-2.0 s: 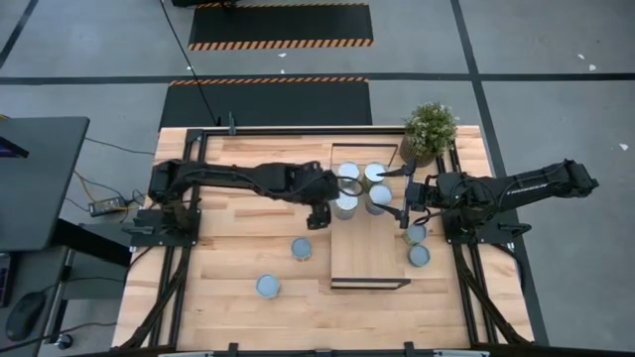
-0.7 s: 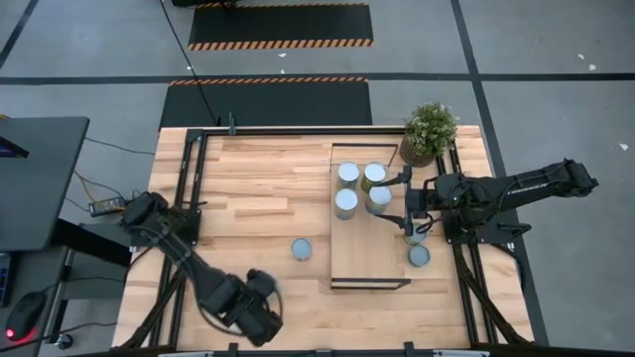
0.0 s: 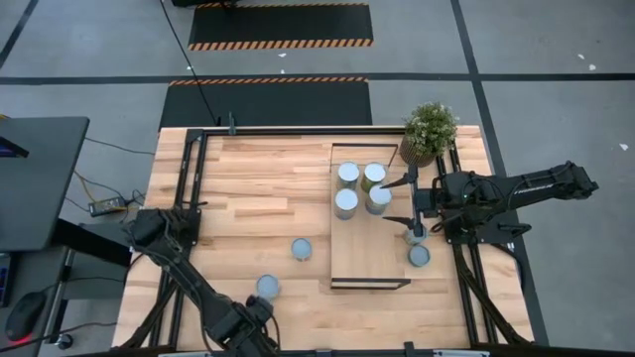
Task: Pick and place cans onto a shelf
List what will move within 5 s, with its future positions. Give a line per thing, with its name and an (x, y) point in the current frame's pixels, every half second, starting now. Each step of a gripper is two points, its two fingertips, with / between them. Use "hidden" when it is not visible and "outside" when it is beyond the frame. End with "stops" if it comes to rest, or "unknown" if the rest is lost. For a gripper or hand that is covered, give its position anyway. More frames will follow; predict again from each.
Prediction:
short can with silver lid: (268, 287) (268, 287) (268, 287) (268, 287) (268, 287) hidden hidden hidden hidden hidden (293, 282)
robot's left gripper: (244, 330)/(265, 349) (244, 299)/(265, 317) (245, 295)/(265, 314) (249, 292)/(269, 310) (252, 288)/(273, 305) (260, 282)/(282, 297) (266, 278)/(287, 294) (267, 279)/(285, 296) (272, 275)/(285, 291) (278, 273)/(293, 295) (287, 260)/(303, 283)

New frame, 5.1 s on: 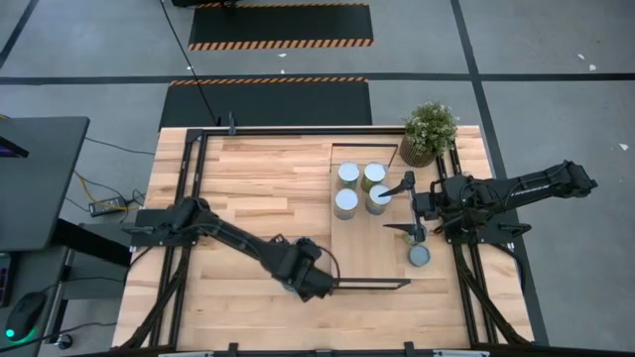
robot's left gripper: (287, 255)/(304, 277) (294, 232)/(308, 255) (295, 235)/(308, 257) (295, 239)/(308, 262) (293, 246)/(306, 269) (297, 243)/(308, 267) (298, 241)/(310, 265) (286, 238)/(295, 263) (287, 232)/(297, 257) (297, 231)/(314, 251) (296, 237)/(312, 257)

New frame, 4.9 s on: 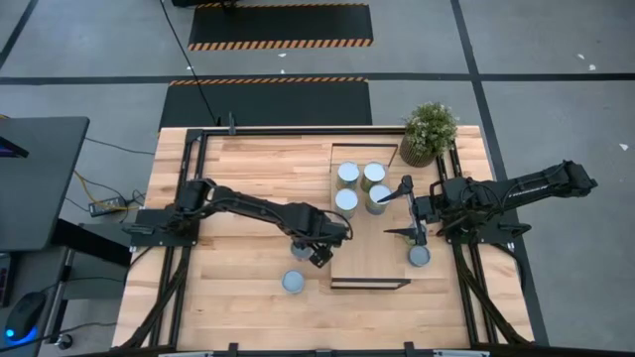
short can with orange label: (301, 249) hidden hidden hidden hidden hidden hidden hidden hidden (347, 230) (347, 230)
robot's left gripper: (298, 236)/(315, 255) (296, 242)/(309, 261) (299, 238)/(309, 254) (327, 231)/(339, 246) (330, 223)/(341, 238) (337, 221)/(348, 239) (336, 223)/(348, 243) (328, 218)/(338, 241) (319, 215)/(330, 236) (319, 210)/(327, 232) (311, 200)/(308, 213)
robot's right gripper: (383, 231)/(377, 202) (383, 230)/(377, 202) (383, 226)/(379, 197) (385, 223)/(382, 194) (386, 223)/(382, 194) (384, 224)/(380, 195) (385, 226)/(380, 197) (385, 226)/(380, 197) (385, 226)/(380, 197) (384, 225)/(380, 196) (382, 202)/(387, 177)

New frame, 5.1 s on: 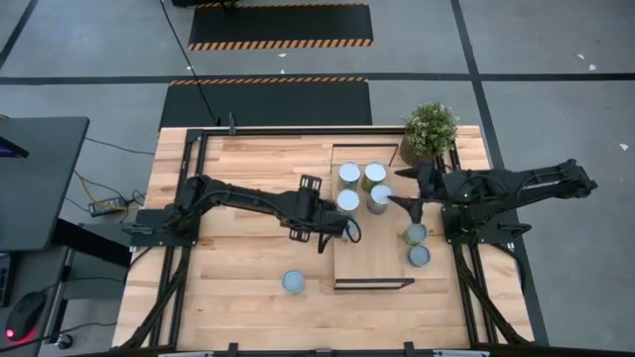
short can with green label: (415, 234) (415, 234) hidden hidden hidden hidden hidden (394, 231) hidden hidden hidden
robot's left gripper: (309, 197)/(307, 209) (302, 205)/(301, 214) (297, 211)/(298, 219) (289, 210)/(291, 219) (288, 216)/(289, 225) (288, 219)/(290, 227) (289, 219)/(290, 227) (291, 219)/(292, 228) (291, 219)/(292, 228) (296, 221)/(297, 229) (314, 225)/(316, 233)
robot's right gripper: (386, 197)/(393, 173) (401, 205)/(411, 184) (412, 222)/(424, 202) (413, 233)/(423, 212) (411, 240)/(419, 219) (414, 244)/(422, 223) (415, 241)/(420, 224) (389, 243)/(394, 225) (380, 241)/(387, 222) (385, 239)/(394, 219) (394, 237)/(402, 216)

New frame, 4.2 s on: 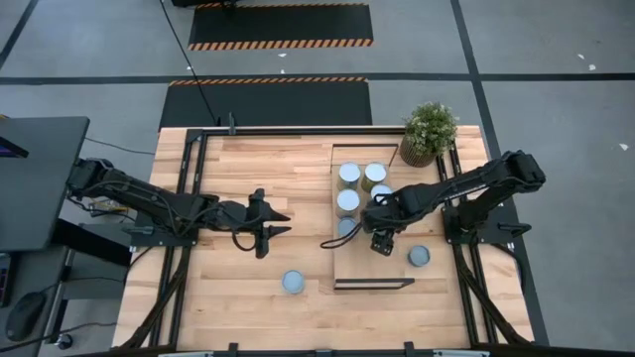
robot's left gripper: (291, 220)/(291, 228) (303, 223)/(305, 231) (320, 224)/(321, 232) (337, 223)/(339, 231) (332, 220)/(334, 227) (330, 204)/(334, 210) (333, 194)/(336, 200) (335, 203)/(338, 210) (337, 198)/(339, 206) (331, 208)/(333, 215) (332, 216)/(333, 224)
robot's right gripper: (379, 241)/(387, 220) (393, 243)/(400, 222) (391, 239)/(399, 219) (387, 234)/(396, 215) (399, 227)/(408, 207) (399, 208)/(411, 190) (388, 202)/(400, 184) (395, 205)/(407, 187) (391, 207)/(403, 189) (409, 241)/(415, 221) (410, 253)/(414, 231)

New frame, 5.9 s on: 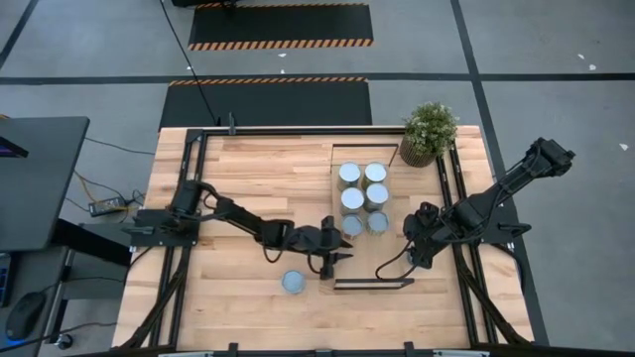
robot's left gripper: (352, 247)/(353, 255) (354, 238)/(355, 246) (354, 236)/(355, 244) (354, 244)/(354, 252) (353, 236)/(354, 245) (352, 228)/(354, 236) (349, 238)/(349, 246) (345, 241)/(345, 249) (344, 241)/(345, 249) (344, 243)/(345, 251) (334, 242)/(334, 250)
robot's right gripper: (406, 250)/(410, 228) (407, 252)/(411, 230) (409, 255)/(413, 234) (398, 259)/(398, 235) (383, 257)/(383, 233) (378, 251)/(379, 228) (389, 255)/(388, 233) (408, 265)/(407, 243) (417, 266)/(415, 244) (420, 264)/(419, 242) (420, 257)/(418, 235)

